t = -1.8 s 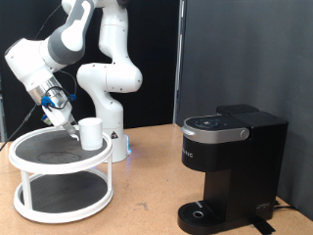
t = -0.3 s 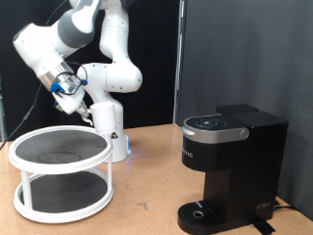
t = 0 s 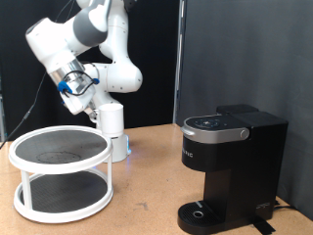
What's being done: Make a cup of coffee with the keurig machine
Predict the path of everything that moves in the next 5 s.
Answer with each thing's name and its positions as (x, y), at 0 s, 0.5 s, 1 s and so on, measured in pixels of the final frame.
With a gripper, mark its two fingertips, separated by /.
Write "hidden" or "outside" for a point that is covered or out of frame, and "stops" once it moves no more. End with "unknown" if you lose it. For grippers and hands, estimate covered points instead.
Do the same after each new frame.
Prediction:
white mug: (110, 120) (126, 124) (133, 128) (140, 133) (143, 139) (144, 153) (148, 169) (159, 180) (175, 183) (190, 182) (190, 191)
gripper: (94, 116)/(94, 116) (109, 120)/(109, 120) (116, 123)/(116, 123) (125, 128)/(125, 128) (126, 130)/(126, 130) (127, 145)/(127, 145) (131, 161)/(131, 161) (142, 173)/(142, 173) (160, 175)/(160, 175) (173, 175)/(173, 175) (177, 178)/(177, 178)

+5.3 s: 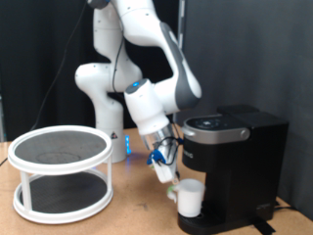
white mug: (189, 198) (161, 205) (143, 207) stops
gripper: (176, 179)/(176, 180) (173, 176)/(172, 184) (158, 170)/(157, 183) (150, 165)/(149, 178) (148, 166)/(145, 180) (145, 172)/(140, 185) (143, 170)/(138, 184) (139, 171)/(132, 186) (138, 171)/(130, 186) (136, 172)/(128, 187) (134, 175)/(126, 191)

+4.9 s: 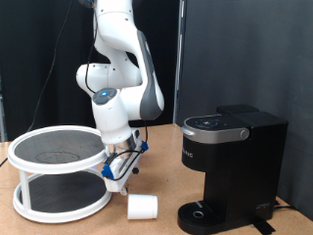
gripper: (135, 175)/(126, 190) (134, 178)/(125, 194) (134, 179)/(125, 196) (135, 182)/(126, 199) (139, 183)/(131, 200) (141, 184)/(135, 198) (139, 189)/(138, 191) (141, 189)/(141, 189) (141, 182)/(139, 189) (141, 174)/(136, 192) (137, 171)/(130, 190)

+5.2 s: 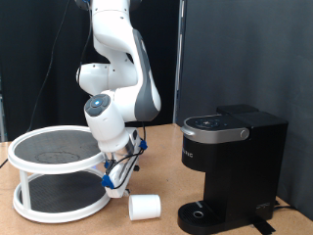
white mug: (145, 207) (145, 207) (145, 207) (147, 208) (148, 208) (150, 207) (151, 202) (152, 198) (152, 197) stops
gripper: (135, 172)/(128, 191) (134, 179)/(126, 198) (139, 184)/(132, 203) (142, 184)/(136, 204) (145, 184)/(139, 204) (151, 181)/(147, 201) (153, 174)/(153, 195) (153, 175)/(153, 190) (153, 182)/(153, 182) stops

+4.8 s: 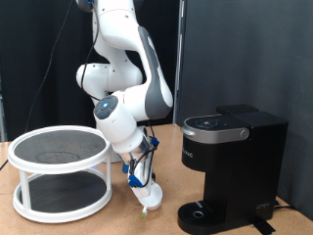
white mug: (150, 196) (150, 196) (151, 195) (151, 194) (150, 192) stops
gripper: (152, 181)/(152, 181) (151, 181)/(151, 181) (152, 178)/(152, 178) (152, 177)/(152, 177) (152, 171)/(152, 171) (155, 170)/(155, 170) (155, 169)/(155, 169) (154, 165)/(154, 165) (150, 165)/(150, 165) (144, 174)/(148, 177) (142, 182)/(154, 192)

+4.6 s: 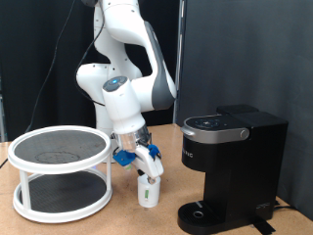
white mug: (149, 190) (149, 190) (150, 189) (153, 187) (156, 184) (157, 184) (158, 183) (160, 183) (162, 182) (166, 183) (173, 185)
gripper: (143, 175)/(150, 180) (141, 184)/(155, 194) (142, 189)/(156, 200) (144, 186)/(159, 198) (146, 182)/(161, 194) (146, 180)/(160, 192) (147, 182)/(156, 190) (150, 186)/(151, 187) (151, 187)/(151, 187) (154, 185)/(154, 185) (159, 185)/(159, 185)

